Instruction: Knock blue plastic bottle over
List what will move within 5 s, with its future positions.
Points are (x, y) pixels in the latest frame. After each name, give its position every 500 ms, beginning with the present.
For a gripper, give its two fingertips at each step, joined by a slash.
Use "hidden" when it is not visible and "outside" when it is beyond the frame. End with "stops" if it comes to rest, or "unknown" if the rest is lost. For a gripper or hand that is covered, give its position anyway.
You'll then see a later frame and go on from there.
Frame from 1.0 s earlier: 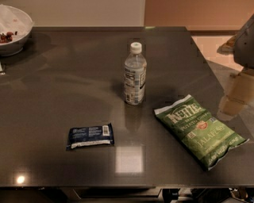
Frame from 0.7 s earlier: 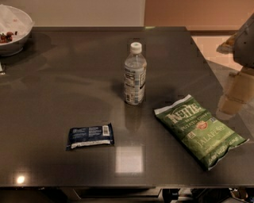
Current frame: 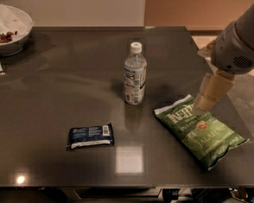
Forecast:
clear plastic bottle with white cap: (135, 77) (135, 77) (135, 77) (135, 77) (135, 77) (135, 77) (136, 76) (140, 74) (148, 67) (152, 67) (154, 71)
robot gripper: (197, 112)/(199, 53) (176, 105)/(184, 52) (156, 97)/(169, 52) (145, 95)/(157, 53) (134, 92)/(145, 53) (124, 90)/(135, 54) (123, 84)/(132, 60) (128, 76)/(133, 64) (137, 69)/(140, 58) (141, 73)/(144, 61) (143, 77)/(145, 65)

